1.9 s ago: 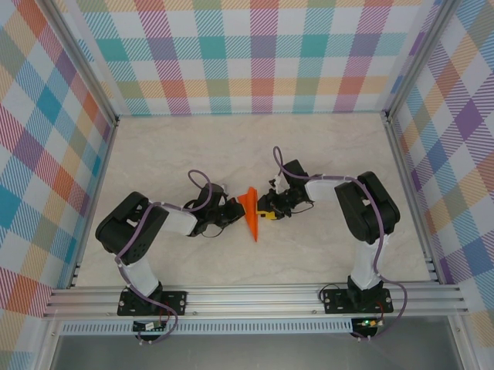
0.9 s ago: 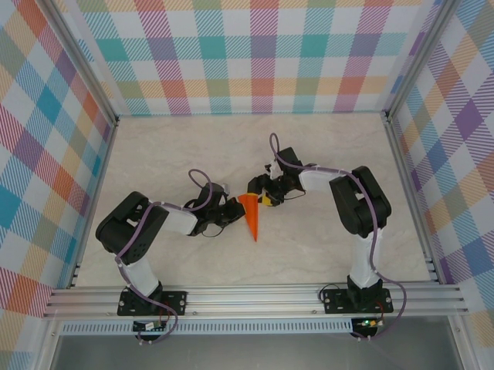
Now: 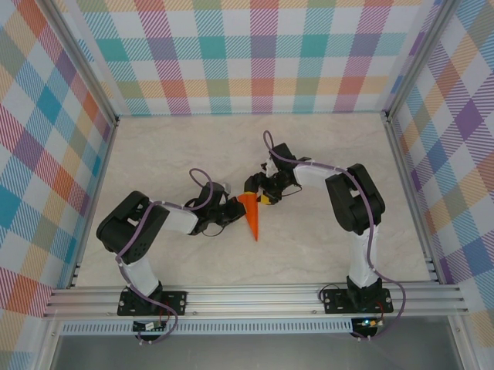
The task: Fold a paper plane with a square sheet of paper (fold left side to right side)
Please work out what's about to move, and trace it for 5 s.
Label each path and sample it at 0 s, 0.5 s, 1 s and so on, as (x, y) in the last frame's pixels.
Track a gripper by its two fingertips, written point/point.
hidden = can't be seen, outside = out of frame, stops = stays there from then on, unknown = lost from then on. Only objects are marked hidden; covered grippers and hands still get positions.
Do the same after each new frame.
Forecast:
robot's right gripper: (244, 194)/(257, 201) (244, 195)/(257, 201) (250, 192)/(264, 199) (254, 220)/(256, 221) (247, 230)/(250, 231) (249, 232)/(251, 233) (249, 232)/(251, 234) (249, 233)/(251, 234) (249, 234)/(251, 235) (248, 228)/(251, 229) (248, 235)/(251, 236)

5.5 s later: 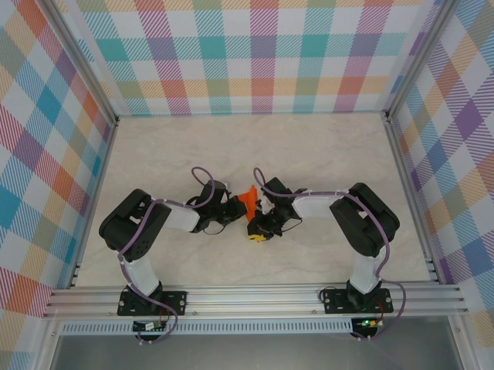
robot's left gripper: (247, 211)/(247, 211) (248, 210)/(248, 210) (248, 210)/(248, 210) (248, 210)/(248, 210) (248, 210)/(248, 210) (248, 210)/(248, 210) (239, 213)/(242, 211) (254, 226)/(255, 225) (262, 226)/(262, 226) stops
robot's right gripper: (248, 237)/(251, 238) (249, 238)/(252, 239) (252, 238)/(256, 239) (252, 210)/(254, 211) stops

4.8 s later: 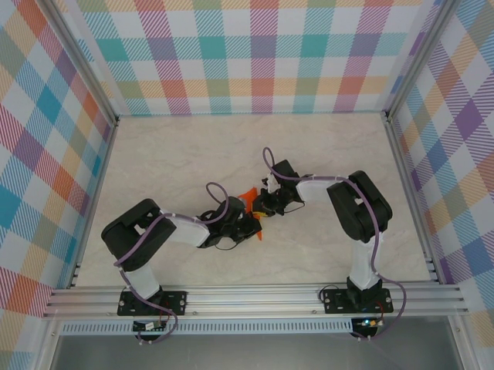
robot's left gripper: (260, 229)/(260, 229) (261, 229)/(261, 229) (261, 229)/(261, 229) (261, 229)/(261, 229) (260, 229)/(260, 229) (259, 230)/(259, 230) (259, 234)/(259, 234) (260, 240)/(260, 240) (255, 252)/(255, 252) (208, 215)/(214, 213) (191, 211)/(201, 207)
robot's right gripper: (252, 213)/(253, 213) (252, 209)/(254, 210) (252, 195)/(254, 196) (253, 173)/(255, 174) (258, 181)/(260, 182) (249, 203)/(251, 204) (249, 204)/(251, 205) (249, 205)/(251, 206) (247, 203)/(250, 204) (252, 179)/(266, 181) (252, 212)/(264, 211)

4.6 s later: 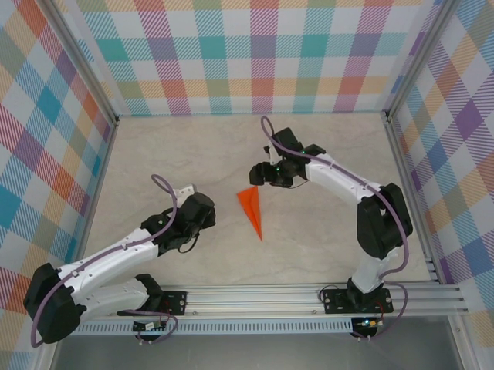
orange paper plane: (251, 207) (252, 207) (268, 202) (271, 201) (271, 202) (271, 202) (272, 202) (272, 202) (280, 192) (274, 158) (267, 157)
robot's left gripper: (200, 212)/(208, 209) (191, 211)/(201, 207) (201, 201)/(212, 197) (206, 193)/(219, 188) (196, 199)/(220, 187) (177, 209)/(200, 193) (177, 210)/(201, 194) (177, 209)/(201, 193) (177, 208)/(202, 193) (204, 196)/(231, 193) (214, 193)/(240, 195)
robot's right gripper: (252, 182)/(269, 183) (257, 212)/(262, 211) (272, 197)/(274, 197) (286, 201)/(301, 203) (263, 212)/(276, 209) (260, 212)/(275, 206) (263, 213)/(275, 207) (270, 211)/(279, 208) (283, 201)/(284, 201) (271, 164)/(272, 164) (268, 167)/(269, 166)

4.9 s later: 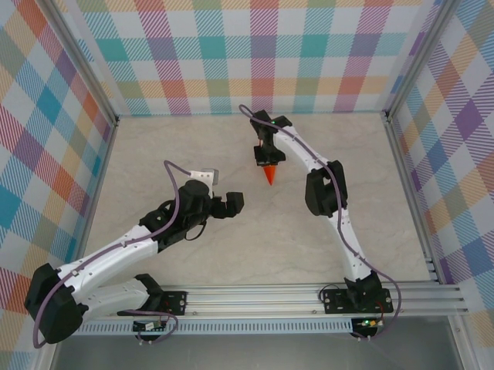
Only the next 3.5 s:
robot's left gripper: (214, 193)/(239, 195) (214, 193)/(240, 195) (214, 193)/(239, 195) (213, 194)/(239, 196) (181, 186)/(210, 181) (139, 196)/(167, 186) (151, 185)/(178, 180) (154, 187)/(180, 183)
robot's right gripper: (267, 165)/(269, 164) (267, 170)/(271, 170) (267, 171)/(272, 171) (267, 167)/(275, 166) (284, 166)/(305, 164) (334, 198)/(362, 203) (326, 178)/(352, 179) (325, 179)/(350, 179)

